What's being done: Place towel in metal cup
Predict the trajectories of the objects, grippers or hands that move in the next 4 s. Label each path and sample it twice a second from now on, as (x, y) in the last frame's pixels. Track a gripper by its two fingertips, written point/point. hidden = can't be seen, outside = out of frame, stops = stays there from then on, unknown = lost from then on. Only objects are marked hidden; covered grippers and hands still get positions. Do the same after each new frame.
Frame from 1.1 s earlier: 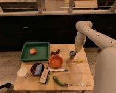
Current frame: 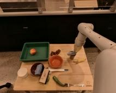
robot's right gripper: (76, 53)/(75, 52) (76, 54)/(75, 53) (76, 54)/(76, 53) (75, 54)/(75, 53) (74, 53)/(73, 52) (75, 55)/(73, 50) (78, 56)/(74, 47) stops

